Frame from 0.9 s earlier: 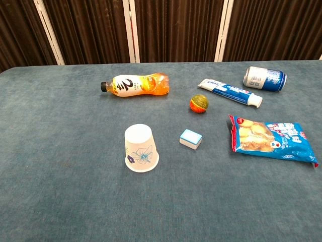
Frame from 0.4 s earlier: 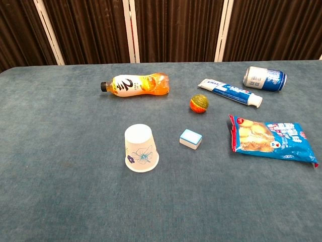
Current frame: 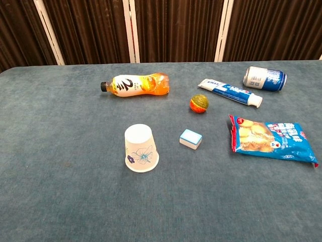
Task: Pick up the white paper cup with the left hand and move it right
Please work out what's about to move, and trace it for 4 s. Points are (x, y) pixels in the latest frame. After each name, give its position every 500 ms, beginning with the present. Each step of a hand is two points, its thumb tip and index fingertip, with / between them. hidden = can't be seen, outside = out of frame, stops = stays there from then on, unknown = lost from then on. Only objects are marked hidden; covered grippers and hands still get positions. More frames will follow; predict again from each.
white paper cup with flower print: (141, 148) (141, 148) (141, 148) (143, 148) (146, 145) (157, 132) (183, 121) (192, 130) (192, 132)
white robot hand with black fingers: outside (54, 117)/(91, 54) (122, 142)/(156, 95) (132, 146)/(157, 110) (141, 147)/(160, 117) (152, 132)/(170, 102) (180, 122)/(194, 93) (190, 133)/(203, 103) (174, 132)/(196, 83)

